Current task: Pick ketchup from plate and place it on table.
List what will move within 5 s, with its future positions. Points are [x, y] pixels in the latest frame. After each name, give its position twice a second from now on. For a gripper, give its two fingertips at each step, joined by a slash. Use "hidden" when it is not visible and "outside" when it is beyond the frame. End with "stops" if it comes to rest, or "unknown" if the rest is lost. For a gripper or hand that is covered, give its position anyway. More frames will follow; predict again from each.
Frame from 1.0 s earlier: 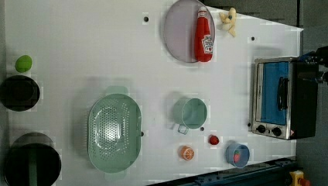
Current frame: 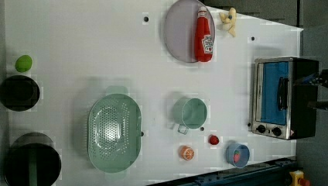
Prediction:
red ketchup bottle: [204, 36] [204, 36] [204, 36] [204, 36] [204, 36] [204, 34] [202, 30] [204, 29] [227, 33] [246, 47] [264, 64]
black robot gripper: [295, 82]/[309, 105] [265, 71]/[281, 89] [241, 62]/[257, 74] [224, 53]/[240, 60] [208, 49]/[224, 55] [197, 45]/[211, 49] [190, 44]/[203, 46] [193, 41]/[206, 44] [216, 45]/[231, 48] [233, 60]/[248, 63] [249, 75]/[263, 80]

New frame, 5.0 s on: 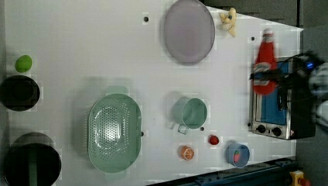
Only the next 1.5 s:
red ketchup bottle: [265, 65] [225, 91] [221, 87] [213, 86]
black robot gripper: [250, 77]/[264, 81] [215, 101]/[227, 104] [211, 94]/[225, 98] [226, 77]/[241, 84]

